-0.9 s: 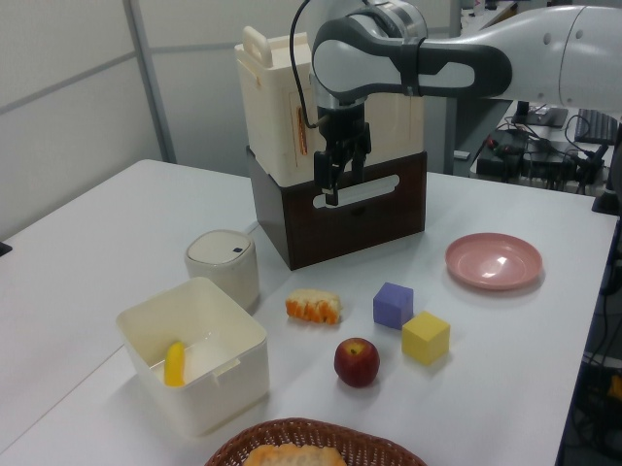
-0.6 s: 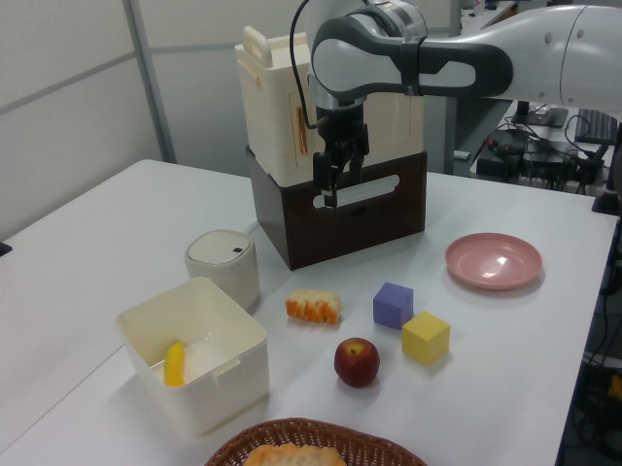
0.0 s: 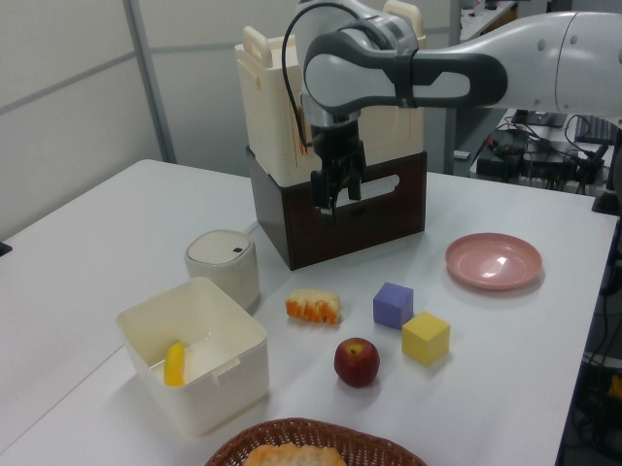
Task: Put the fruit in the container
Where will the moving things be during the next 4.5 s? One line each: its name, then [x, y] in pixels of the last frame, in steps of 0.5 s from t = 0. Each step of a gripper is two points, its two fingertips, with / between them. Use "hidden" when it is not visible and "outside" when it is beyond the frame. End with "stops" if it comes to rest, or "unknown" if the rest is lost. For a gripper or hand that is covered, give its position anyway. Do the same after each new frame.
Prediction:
red apple: [357, 362] [357, 362] [357, 362] [357, 362] [357, 361] [352, 348] [316, 307] [226, 286] [239, 359] [245, 371]
yellow banana: [175, 368] [175, 368] [175, 368] [175, 368] [175, 368] [175, 368] [175, 368] [175, 368] [191, 357] [193, 359]
gripper: [355, 199]/[333, 223] [355, 244]/[336, 270] [359, 286]/[343, 314] [366, 319]/[351, 349] [369, 340]/[356, 370] [371, 338]/[360, 364] [341, 290]/[325, 315] [251, 278]/[217, 294] [245, 275]/[200, 294] [308, 242]/[278, 272]

